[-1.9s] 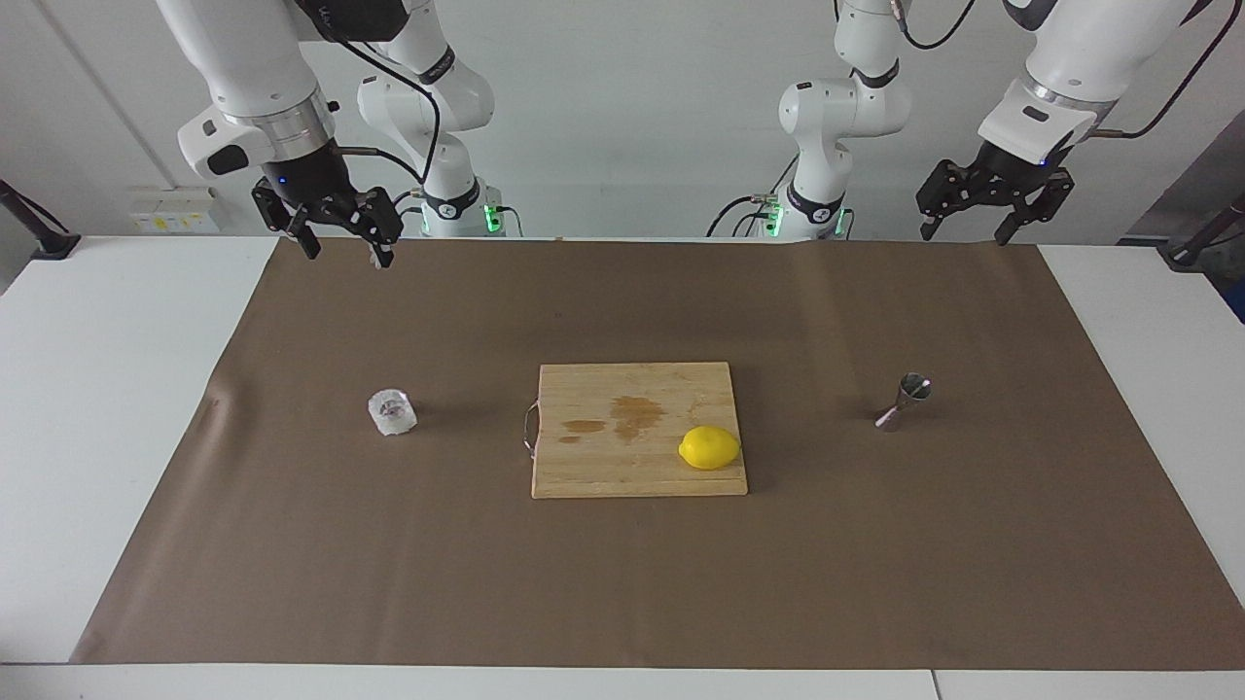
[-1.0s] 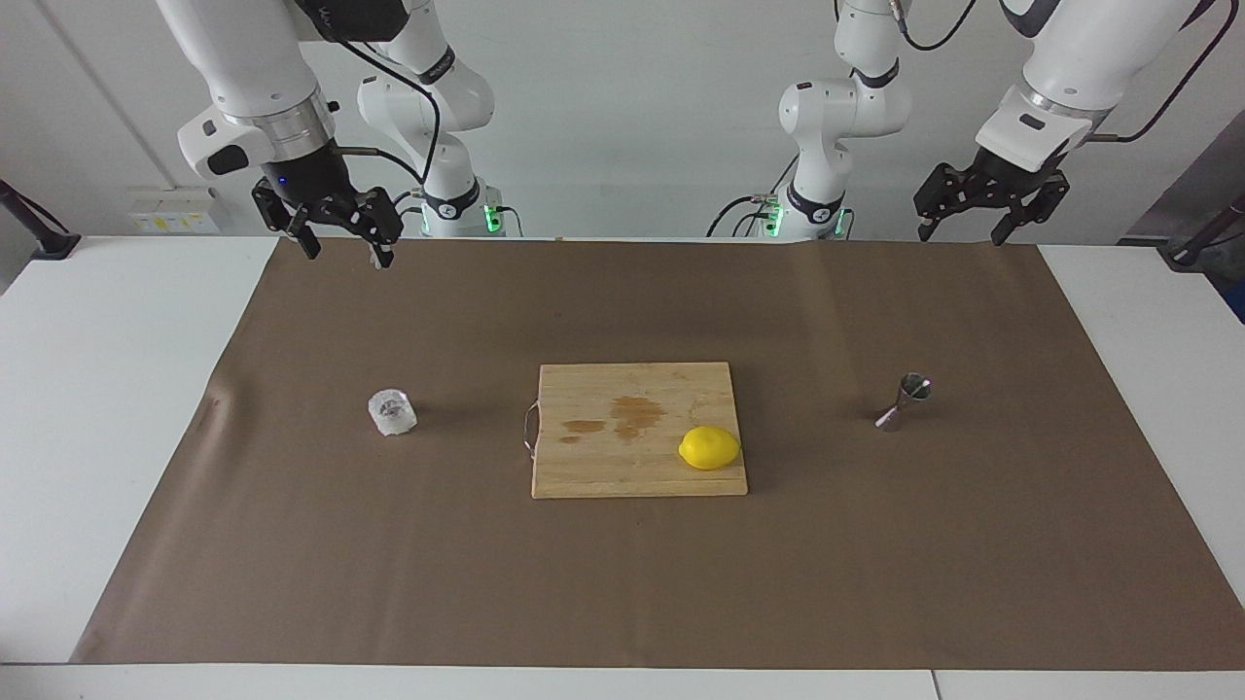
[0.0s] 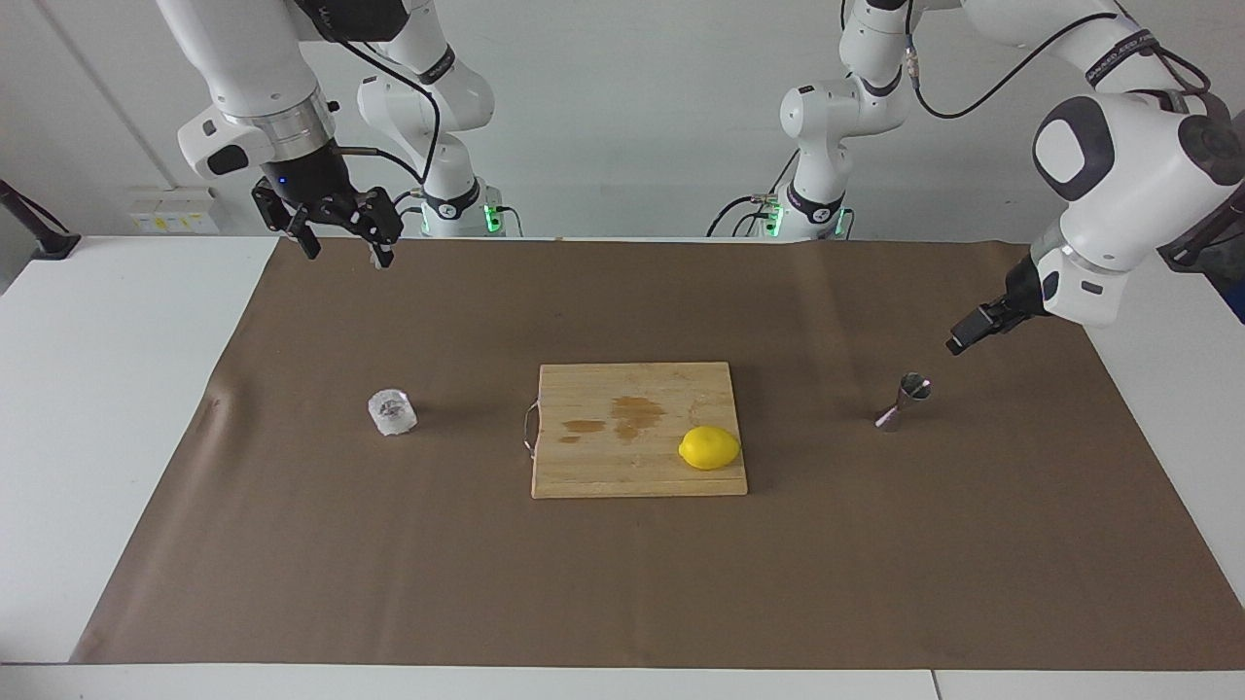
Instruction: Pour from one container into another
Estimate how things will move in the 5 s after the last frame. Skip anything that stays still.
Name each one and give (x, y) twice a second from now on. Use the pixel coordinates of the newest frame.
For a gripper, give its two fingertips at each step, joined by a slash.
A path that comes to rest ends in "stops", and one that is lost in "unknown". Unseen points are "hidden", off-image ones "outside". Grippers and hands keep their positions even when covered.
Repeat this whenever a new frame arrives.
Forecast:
robot's left gripper: (956, 350)/(1000, 330) (955, 388)/(949, 348) (939, 404)/(912, 358) (960, 413)/(921, 369) (946, 411)/(908, 367) (937, 410)/(900, 366) (932, 408)/(897, 366) (931, 406)/(899, 368) (929, 405)/(901, 373) stops

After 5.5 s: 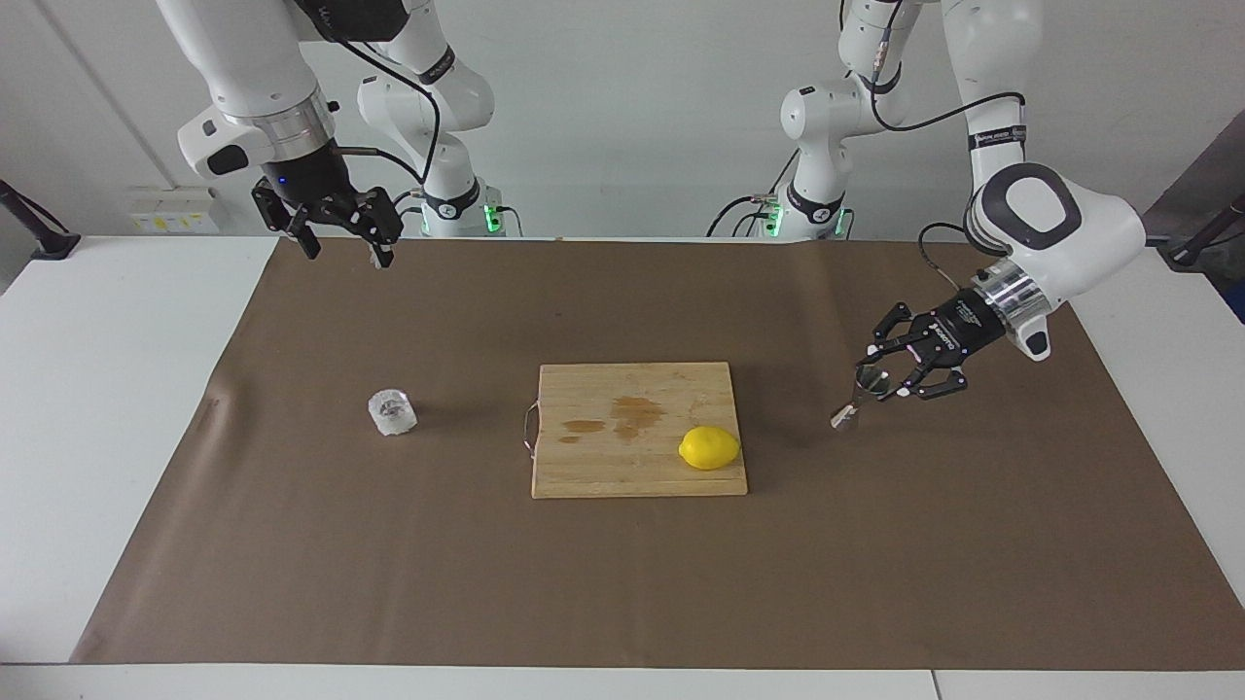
metal jigger: (858, 401) (758, 390) (656, 391) (606, 402) (595, 404) stops
robot's left gripper: (883, 399)/(862, 372) (783, 389)/(765, 360) (668, 387)/(646, 362) (613, 397)/(592, 374) (607, 405)/(587, 381) (598, 405)/(580, 383) (596, 402)/(579, 381) (610, 407)/(577, 367) (638, 395)/(612, 346) (716, 401)/(705, 352) (767, 407)/(774, 365)
robot's right gripper: (317, 254)/(385, 261) (317, 254)/(385, 261) (317, 254)/(385, 261) (317, 254)/(385, 261) (317, 254)/(385, 261) (317, 254)/(385, 261) (317, 254)/(385, 261) (317, 254)/(385, 261) (317, 254)/(385, 261) (318, 254)/(386, 261) (324, 289)/(393, 273)

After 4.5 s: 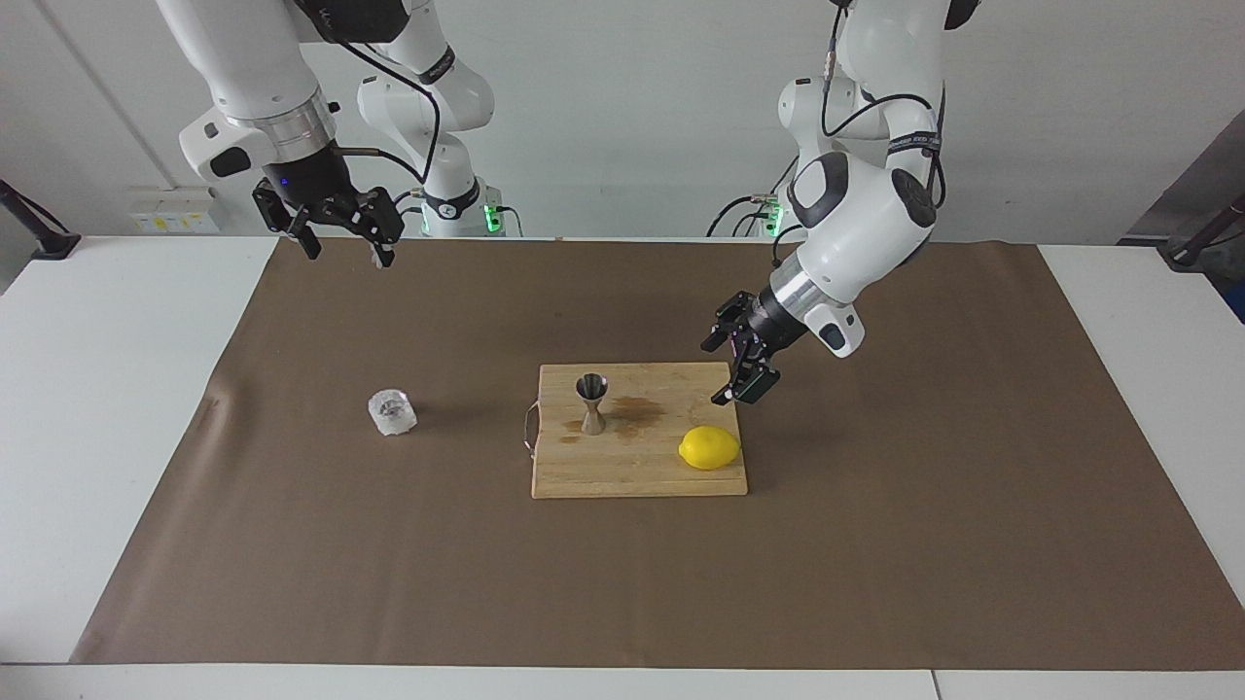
small clear glass: (393, 410) (393, 410) (393, 410) (393, 410) (393, 410) (393, 410) (393, 410) (397, 410) (403, 409) (425, 405) (452, 395)
robot's left gripper: (718, 401)/(708, 353) (769, 408)/(777, 366) (833, 406)/(864, 377) (905, 388)/(961, 381) (937, 336)/(1004, 340) (930, 273)/(1000, 279) (917, 268)/(985, 274) stops
robot's right gripper: (318, 254)/(386, 261) (325, 291)/(394, 273) (341, 342)/(383, 300) (350, 404)/(363, 356) (359, 428)/(369, 382) (370, 436)/(381, 390) (394, 444)/(402, 399) (399, 438)/(405, 407) (405, 436)/(409, 411) (427, 431)/(432, 406) (454, 422)/(461, 397)

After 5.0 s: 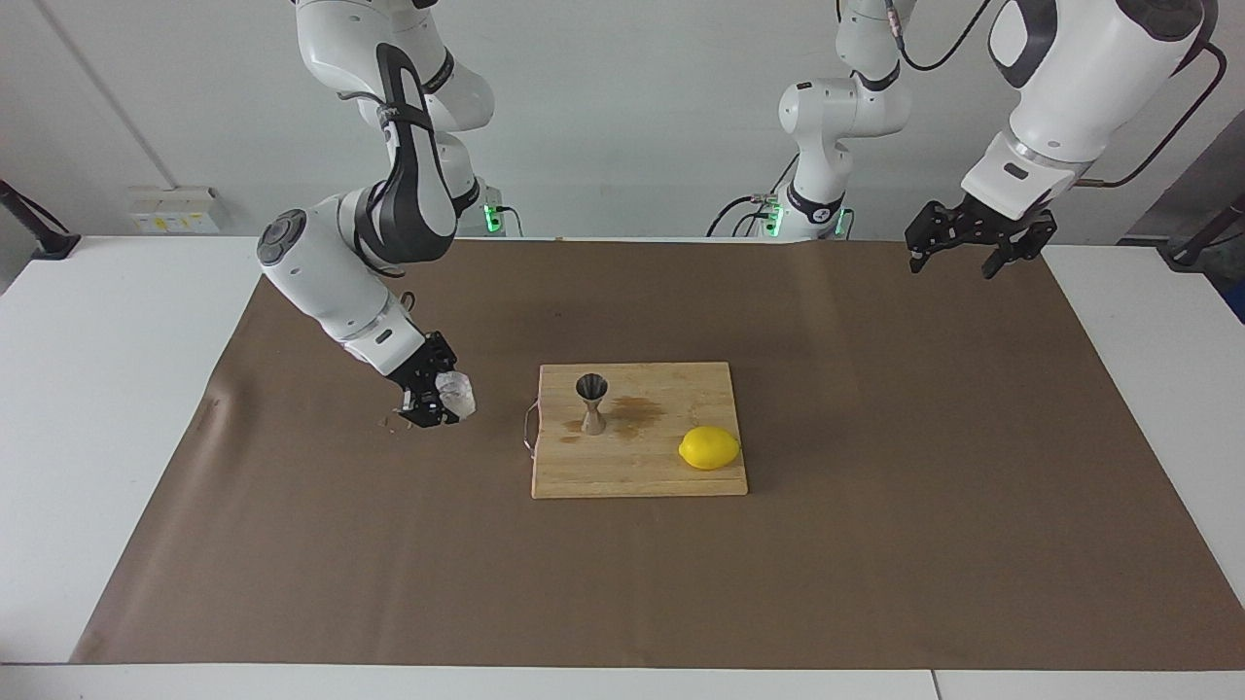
small clear glass: (453, 395) (484, 385) (514, 372) (541, 363) (543, 376) (558, 384) stops
robot's right gripper: (456, 422)/(462, 396) (485, 413)/(491, 387) (511, 400)/(517, 373) (537, 388)/(539, 362) (541, 401)/(541, 375) (558, 409)/(555, 383) stops

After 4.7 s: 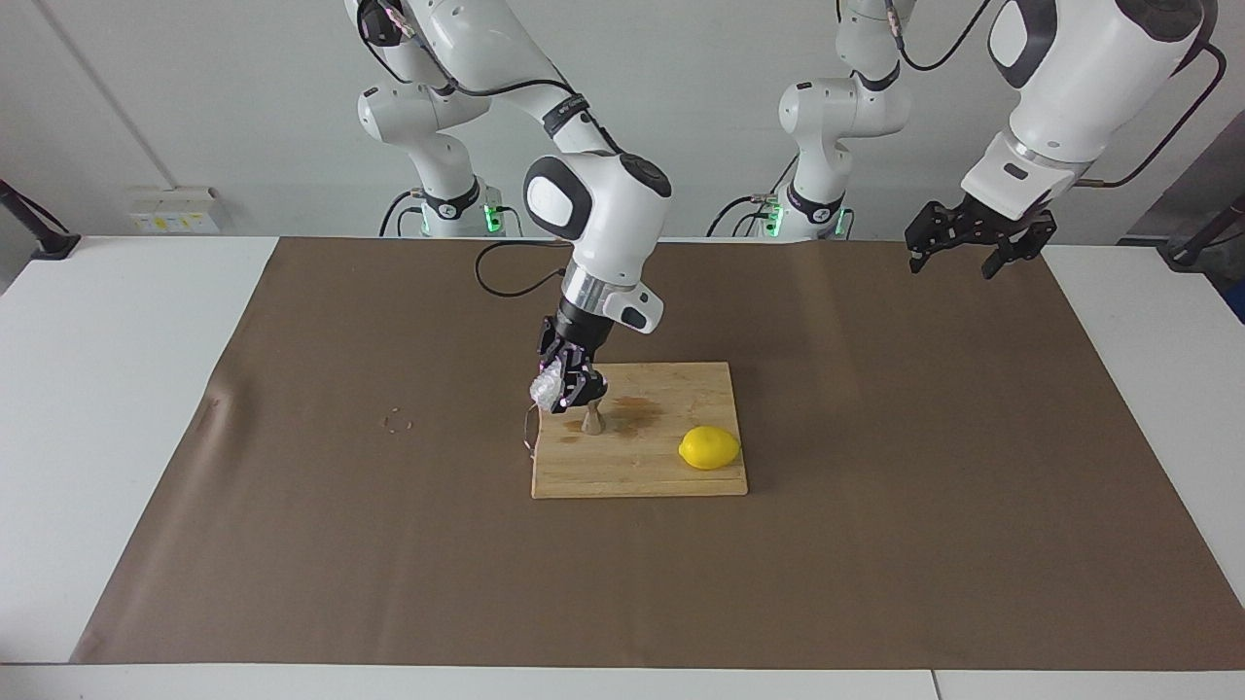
small clear glass: (551, 387) (556, 382) (557, 378) (553, 377) (547, 380) (551, 381) (544, 385) (519, 394) (483, 402) (443, 408) (423, 401)
robot's right gripper: (558, 413)/(545, 391) (565, 407)/(551, 386) (561, 405)/(547, 384) (563, 403)/(548, 382) (546, 408)/(534, 386) (558, 402)/(549, 379) (548, 409)/(543, 386) (518, 420)/(516, 395) (483, 428)/(485, 401) (443, 434)/(448, 407) (428, 425)/(434, 399)

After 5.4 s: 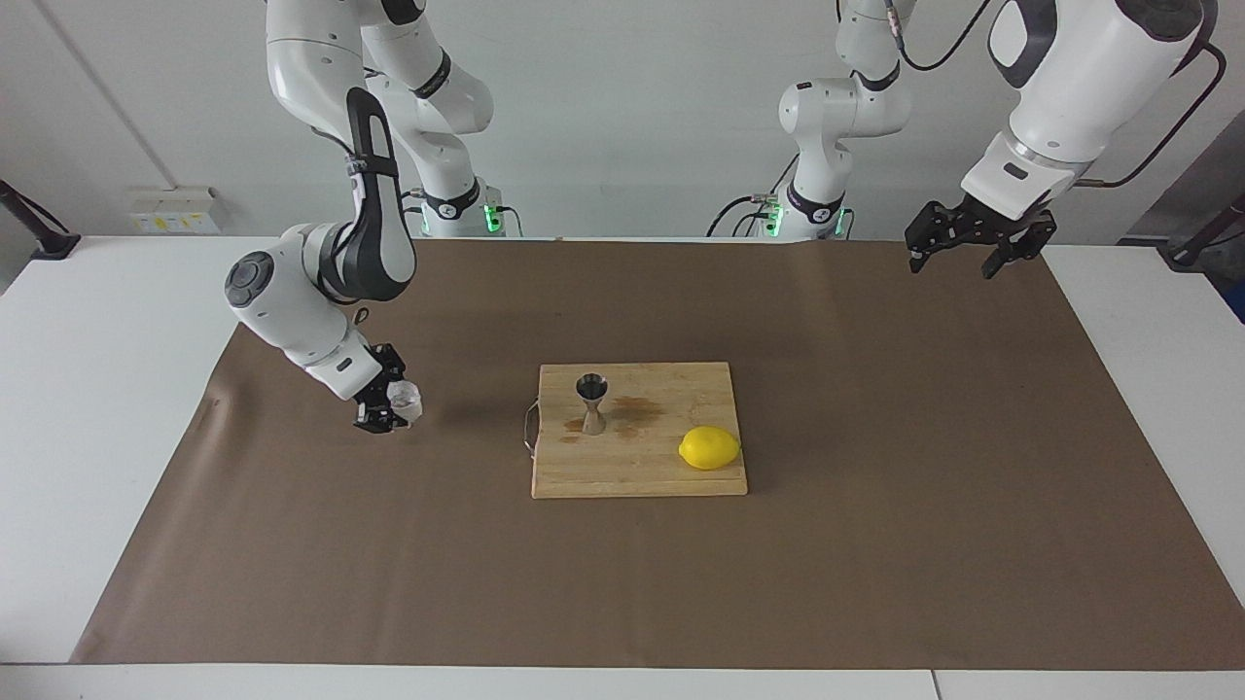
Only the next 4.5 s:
robot's right gripper: (404, 426)/(410, 400) (389, 427)/(395, 402) (391, 431)/(398, 399) (386, 420)/(399, 374) (379, 384)/(407, 337) (357, 319)/(413, 285) (324, 320)/(395, 298) (296, 267)/(371, 266) (272, 236)/(346, 237) (292, 234)/(362, 237)

